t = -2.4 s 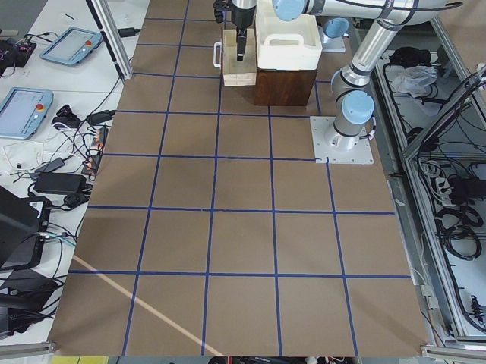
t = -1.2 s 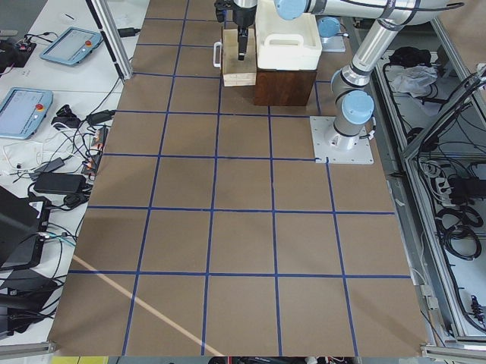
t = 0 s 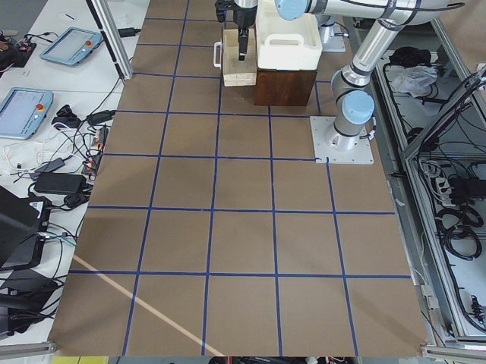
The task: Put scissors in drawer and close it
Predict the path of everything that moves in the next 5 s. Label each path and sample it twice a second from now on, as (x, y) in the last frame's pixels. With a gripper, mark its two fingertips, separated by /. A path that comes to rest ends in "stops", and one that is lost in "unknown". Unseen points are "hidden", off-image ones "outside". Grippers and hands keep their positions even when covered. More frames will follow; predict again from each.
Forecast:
robot's right gripper: (256, 4)/(243, 3) (258, 10)/(246, 8) (259, 10)/(247, 10) (258, 11)/(250, 11) (256, 11)/(251, 10) (253, 4)/(248, 3) outside outside (233, 1)/(227, 1) (237, 31)/(230, 31) (238, 50)/(232, 50)

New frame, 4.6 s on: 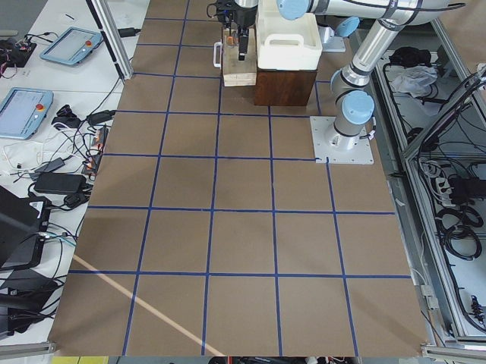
orange-handled scissors: (232, 38) (235, 45) (238, 52) (240, 58) (240, 60) stops
robot's left gripper: (241, 61)/(241, 46) (241, 61)/(241, 46) (241, 61)/(241, 46) (241, 61)/(241, 46) (241, 61)/(240, 46) (242, 61)/(241, 46) (239, 63)/(239, 48) (228, 66)/(228, 51) (217, 64)/(216, 49) (210, 66)/(209, 52) (206, 70)/(204, 56)
robot's right gripper: (237, 37)/(230, 37) (239, 51)/(232, 51) (241, 53)/(235, 54) (242, 54)/(236, 54) (246, 51)/(230, 52) (239, 30)/(220, 28) outside outside outside stops

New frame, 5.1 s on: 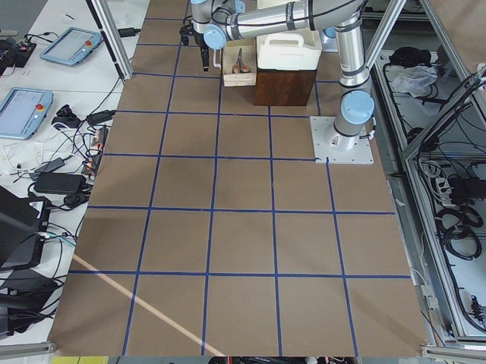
orange-handled scissors: (241, 64) (241, 64) (241, 64) (242, 64) (243, 64) (247, 64) (252, 64) (255, 64) hidden hidden hidden
wooden drawer with white handle: (238, 58) (238, 58) (239, 58) (240, 58) (241, 58) (245, 58) (250, 58) (255, 58) (259, 58) (263, 58) (266, 58)
robot's left gripper: (206, 71)/(205, 58) (208, 76)/(206, 63) (214, 78)/(212, 65) (217, 77)/(215, 65) (219, 76)/(217, 64) (224, 76)/(221, 64) (228, 76)/(225, 64) (231, 76)/(229, 65) (236, 76)/(233, 65) (241, 76)/(238, 66) (245, 77)/(242, 67)

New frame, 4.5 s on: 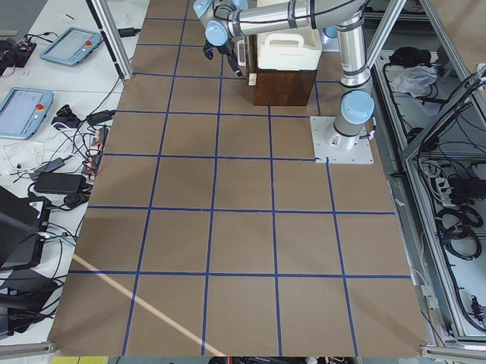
robot's left gripper: (241, 76)/(238, 66) (244, 77)/(242, 67) (247, 76)/(245, 67) (249, 76)/(247, 66) (250, 76)/(248, 66) (242, 75)/(240, 65) (218, 67)/(218, 54) (202, 59)/(206, 44) (205, 58)/(209, 43) (217, 63)/(221, 47) (221, 66)/(223, 50)

